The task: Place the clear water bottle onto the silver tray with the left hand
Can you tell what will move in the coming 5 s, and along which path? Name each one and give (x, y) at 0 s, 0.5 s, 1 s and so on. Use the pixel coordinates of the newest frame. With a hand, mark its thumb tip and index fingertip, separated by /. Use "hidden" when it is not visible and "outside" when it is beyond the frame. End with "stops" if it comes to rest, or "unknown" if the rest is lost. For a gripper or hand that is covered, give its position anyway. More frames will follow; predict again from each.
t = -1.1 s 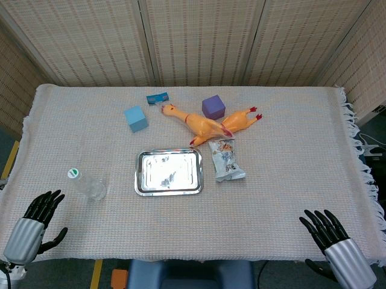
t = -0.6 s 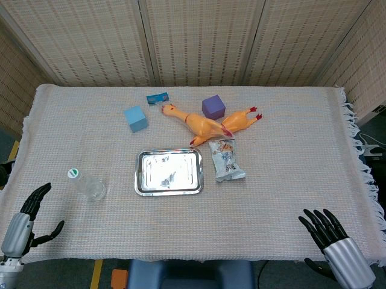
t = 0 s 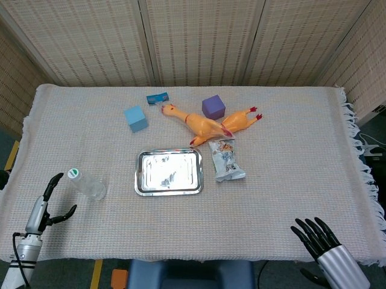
clear water bottle: (88, 185) (88, 185) (89, 185) (88, 185) (87, 182) (92, 178) (102, 190) (113, 192) (94, 184) (85, 178) (109, 182)
left hand: (76, 205)/(63, 173) (91, 199)/(80, 169) (97, 194)/(85, 166) (94, 193)/(90, 172) (94, 190)/(91, 172) (100, 188)/(98, 166) (107, 200)/(106, 179) (119, 203)/(119, 180) (101, 194)/(99, 171) (93, 188)/(90, 165) (116, 192)/(115, 169)
right hand: (301, 270)/(291, 227) (300, 274)/(288, 231) (300, 275)/(288, 231) (299, 275)/(287, 231) (298, 274)/(286, 230) (297, 273)/(284, 229) (296, 275)/(282, 232) (296, 276)/(282, 233) (296, 277)/(282, 234) (296, 279)/(283, 236) (297, 280)/(284, 237)

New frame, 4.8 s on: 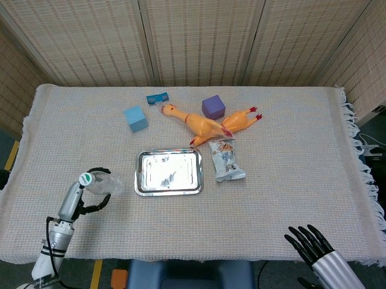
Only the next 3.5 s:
clear water bottle: (103, 183) (119, 179) (147, 174) (156, 170) (154, 169) (152, 172) (149, 170) (149, 170)
left hand: (110, 194)/(109, 171) (125, 190)/(124, 166) (152, 186)/(150, 162) (161, 181)/(157, 155) (159, 179)/(155, 151) (154, 182)/(151, 153) (142, 188)/(136, 157) (114, 199)/(112, 166)

